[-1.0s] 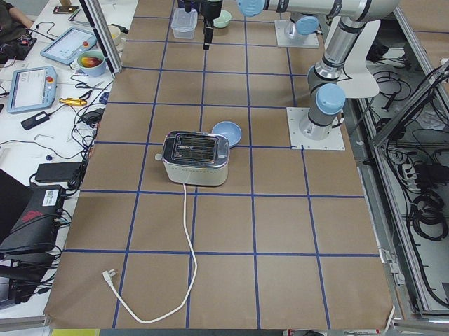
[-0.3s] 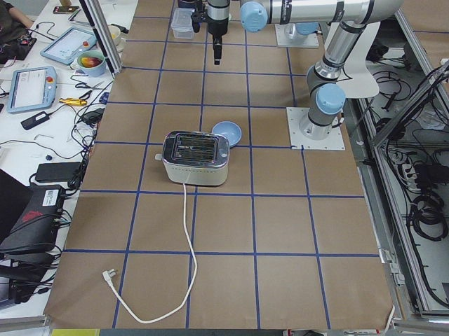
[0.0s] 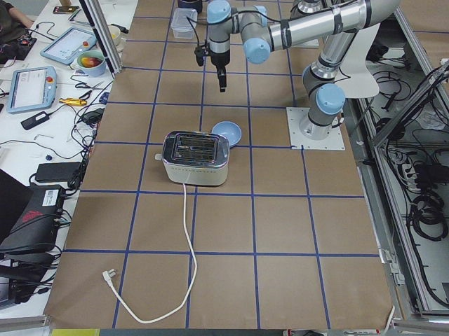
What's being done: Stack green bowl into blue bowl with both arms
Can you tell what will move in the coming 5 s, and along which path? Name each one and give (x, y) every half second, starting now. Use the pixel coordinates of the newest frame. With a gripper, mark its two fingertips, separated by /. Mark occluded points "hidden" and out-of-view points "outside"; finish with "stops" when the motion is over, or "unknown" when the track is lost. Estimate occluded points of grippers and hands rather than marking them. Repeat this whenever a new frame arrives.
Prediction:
blue bowl: (227, 134) (227, 134) (227, 134) (229, 121) (224, 81) (219, 71) (214, 69) (210, 67) stops
pale green bowl: hidden (220, 18) (220, 18) (220, 18) hidden hidden hidden (220, 18) (217, 18) (213, 21) (208, 33)
left gripper: (222, 92)/(222, 85) (230, 123)/(229, 117) (231, 129)/(230, 126) (228, 112)/(228, 110) (221, 73)/(223, 70) (212, 59)/(215, 55) (202, 51)/(206, 47) (196, 47)/(199, 43) (199, 54)/(201, 48) (201, 59)/(203, 53) (203, 59)/(204, 53)
right gripper: outside outside outside outside outside outside outside (220, 15)/(220, 11) (217, 14)/(217, 11) (213, 16)/(213, 14) (209, 27)/(209, 25)

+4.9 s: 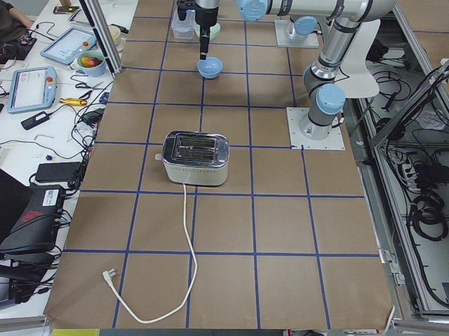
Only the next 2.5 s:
pale green bowl: (208, 31) (208, 44) (209, 57) (210, 64) stops
right gripper: (208, 25)/(208, 23) (209, 37)/(209, 34) (210, 49)/(211, 45) (210, 55)/(211, 50) outside outside

